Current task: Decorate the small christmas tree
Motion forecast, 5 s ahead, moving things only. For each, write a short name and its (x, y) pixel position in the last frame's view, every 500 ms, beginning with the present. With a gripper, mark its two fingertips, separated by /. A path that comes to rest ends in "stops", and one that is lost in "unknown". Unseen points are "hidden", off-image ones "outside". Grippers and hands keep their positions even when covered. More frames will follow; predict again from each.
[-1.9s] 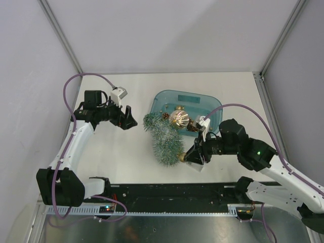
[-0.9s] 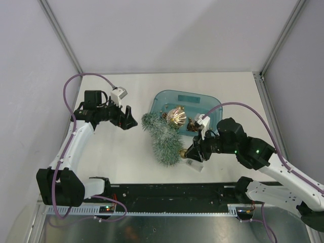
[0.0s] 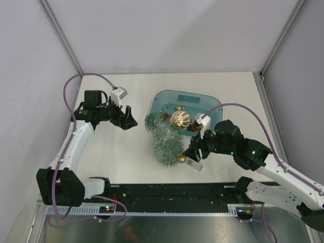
brown bow with gold berry sprig: (192, 126) (192, 126) (192, 126) (193, 126) (196, 118) (199, 108) (205, 106) (188, 118) (175, 130) (173, 136) (174, 139)
robot's right gripper: (183, 153)/(189, 146) (189, 147)/(195, 140) (206, 122)/(216, 122) (199, 124)/(208, 124) (199, 124)/(199, 124) (205, 100)/(205, 100) (214, 104)/(214, 104) (193, 113)/(193, 113) (181, 133)/(181, 133) (181, 133)/(182, 133) (180, 136)/(187, 131)

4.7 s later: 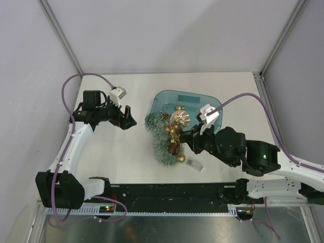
robot's left gripper: (124, 115)/(136, 122) (124, 115)/(136, 122) (125, 115)/(137, 122) (128, 111)/(139, 117) (130, 108)/(140, 113) (132, 109)/(142, 114) (146, 97)/(156, 103) (147, 101)/(157, 106) (137, 105)/(147, 110) (148, 115)/(150, 122) (156, 123)/(155, 131)
robot's right gripper: (182, 134)/(183, 133) (184, 135)/(194, 128) (195, 127)/(207, 120) (208, 130)/(221, 130) (203, 124)/(214, 126) (204, 130)/(214, 132) (211, 124)/(219, 128) (206, 129)/(213, 131) (197, 145)/(204, 146) (194, 150)/(200, 151) (188, 155)/(193, 157)

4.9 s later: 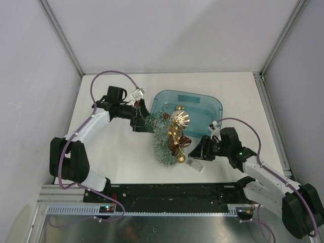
small shiny gold bauble: (181, 158) (181, 158) (182, 158) (182, 158) (181, 160) (180, 162) (179, 164) (175, 165) stops
brown bow with gold berry sprig: (177, 141) (177, 141) (180, 141) (178, 142) (177, 144) (176, 145) (175, 146) (169, 147) (169, 150) (170, 152) (170, 154)
large ribbed gold bauble: (180, 119) (180, 119) (181, 120) (182, 122) (183, 123) (183, 124) (184, 127) stops
robot's left gripper: (156, 123)/(155, 130) (158, 125)/(156, 133) (159, 128)/(157, 135) (159, 131)/(157, 138) (158, 133)/(157, 138) (161, 130)/(160, 135) (146, 126)/(148, 134) (149, 139)/(149, 147) (156, 147)/(154, 155) (150, 136)/(150, 144) (145, 132)/(148, 141)
robot's right gripper: (189, 155)/(193, 157) (182, 152)/(186, 154) (180, 151)/(182, 152) (180, 148)/(180, 148) (181, 149)/(181, 149) (183, 154)/(183, 154) (182, 157)/(182, 157) (181, 159)/(181, 159) (183, 160)/(183, 160) (184, 160)/(190, 160) (200, 139)/(208, 141)

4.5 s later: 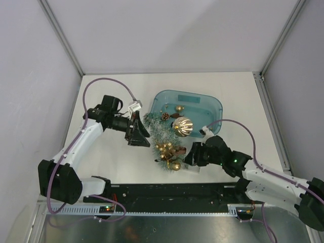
small gold bauble with string: (179, 109) (179, 109) (179, 109) (179, 109) (178, 108) (185, 110) (196, 115) (196, 115) (191, 118) (195, 116) (195, 116)
robot's left gripper: (150, 136)/(150, 145) (145, 132)/(148, 141) (136, 122)/(142, 130) (129, 120)/(137, 125) stops
robot's right gripper: (184, 160)/(189, 160) (199, 140)/(207, 141) (195, 115)/(204, 117) (178, 107)/(187, 109) (173, 104)/(183, 105) (182, 108)/(189, 108) (193, 113)/(201, 114) (193, 114)/(203, 115) (188, 117)/(197, 117) (192, 115)/(201, 116) (192, 115)/(197, 116)

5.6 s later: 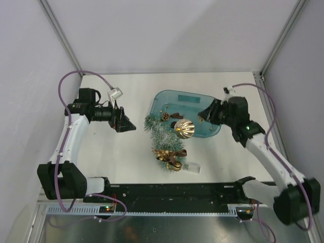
small gold bauble with string: (201, 117) (202, 135) (198, 140) (193, 142) (191, 141) (190, 139) (190, 138) (188, 136) stops
robot's right gripper: (200, 114)/(204, 115) (202, 131)/(204, 133) (197, 139)/(199, 141) (192, 140)/(195, 143) (191, 139)/(193, 142) (189, 137)/(191, 139) (189, 134)/(191, 137) (187, 133)/(189, 135) (185, 132)/(187, 135) (186, 134)/(188, 137) (184, 135)/(187, 138)

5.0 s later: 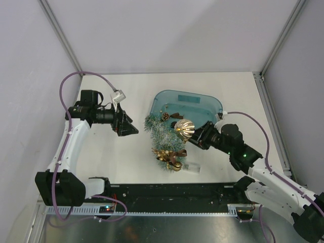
teal plastic tub: (186, 113) (186, 113) (186, 113) (186, 113) (186, 113) (186, 113) (186, 113) (186, 113) (190, 113) (198, 113) (208, 113)
pine cone with brown ribbon: (166, 116) (166, 116) (166, 116) (166, 116) (166, 116) (166, 116) (166, 116) (166, 116) (167, 116) (173, 115) (183, 113)
dark brown bauble: (175, 125) (175, 125) (175, 125) (175, 125) (175, 125) (175, 125) (175, 125) (175, 125) (175, 124) (183, 122) (197, 119)
robot's right gripper: (184, 135)/(186, 138) (182, 137)/(184, 139) (183, 136)/(186, 139) (183, 135)/(188, 139) (186, 133)/(193, 138) (192, 134)/(200, 139) (194, 129)/(203, 133) (182, 115)/(192, 117) (182, 118)/(189, 120) (220, 108)/(229, 113) (199, 106)/(208, 109)

